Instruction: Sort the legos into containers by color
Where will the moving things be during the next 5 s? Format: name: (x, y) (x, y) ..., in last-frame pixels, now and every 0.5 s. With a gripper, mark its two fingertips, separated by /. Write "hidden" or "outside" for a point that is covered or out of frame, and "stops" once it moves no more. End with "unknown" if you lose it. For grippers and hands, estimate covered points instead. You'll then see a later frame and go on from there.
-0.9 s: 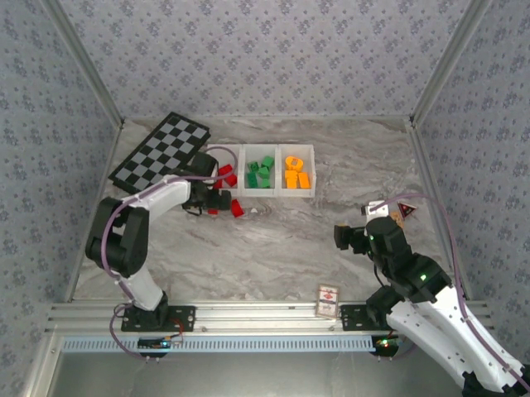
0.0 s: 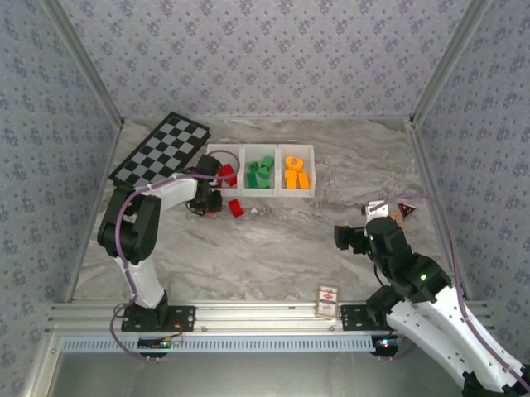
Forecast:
small red lego brick: (211, 209) hidden hidden hidden hidden (227, 160) (227, 160) (227, 160) (227, 160) (227, 160) hidden
robot's left gripper: (207, 208)/(215, 208) (213, 181)/(223, 181) (219, 162)/(229, 162) (214, 162)/(233, 162) (215, 192)/(242, 192) (217, 209)/(243, 205) (223, 211)/(239, 207) (224, 211)/(235, 208) (220, 205)/(228, 203) (212, 166)/(221, 164) (222, 163)/(233, 161)

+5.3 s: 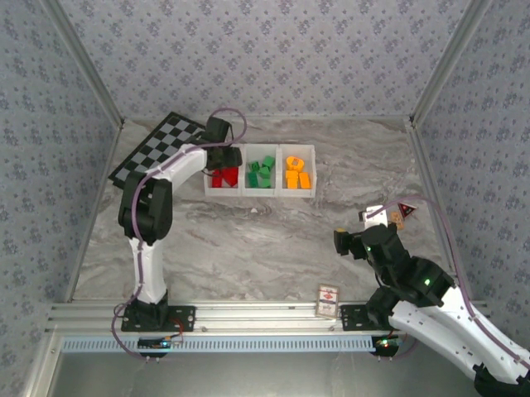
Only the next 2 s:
robot's left gripper: (219, 163)/(235, 161) (194, 158)/(222, 153) (167, 182)/(198, 183) (152, 200)/(183, 199) (156, 194)/(183, 194)
robot's right gripper: (340, 230)/(374, 225) (343, 227)/(377, 224) (354, 207)/(389, 210) (362, 207)/(392, 211) (353, 187)/(381, 187)

